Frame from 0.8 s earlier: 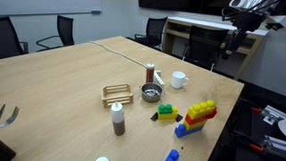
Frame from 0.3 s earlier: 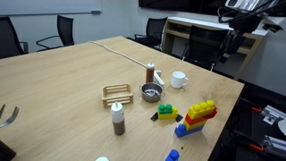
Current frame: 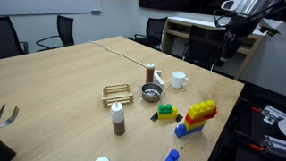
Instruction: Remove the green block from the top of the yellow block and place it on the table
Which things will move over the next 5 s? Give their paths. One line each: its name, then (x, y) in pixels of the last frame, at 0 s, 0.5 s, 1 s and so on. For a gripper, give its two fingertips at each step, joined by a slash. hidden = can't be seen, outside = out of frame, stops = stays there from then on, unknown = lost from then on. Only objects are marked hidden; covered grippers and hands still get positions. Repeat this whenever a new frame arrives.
gripper: (215, 58)/(218, 65) (215, 57)/(217, 65) (201, 65)/(205, 76) (181, 83)/(187, 98) (177, 85)/(183, 100) (175, 88)/(181, 102) (167, 94)/(172, 108) (164, 100)/(169, 114) (163, 103)/(167, 114) (164, 106)/(166, 111) (164, 106)/(166, 111)

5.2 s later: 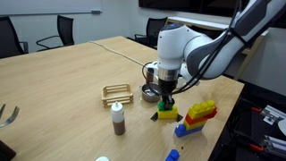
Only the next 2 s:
green block: (165, 106) (164, 104) (161, 119) (156, 136) (155, 140)
gripper: (164, 104)/(166, 109) (162, 101)/(164, 106) (160, 115)/(164, 121) (155, 133)/(159, 140) (151, 130)/(158, 142)

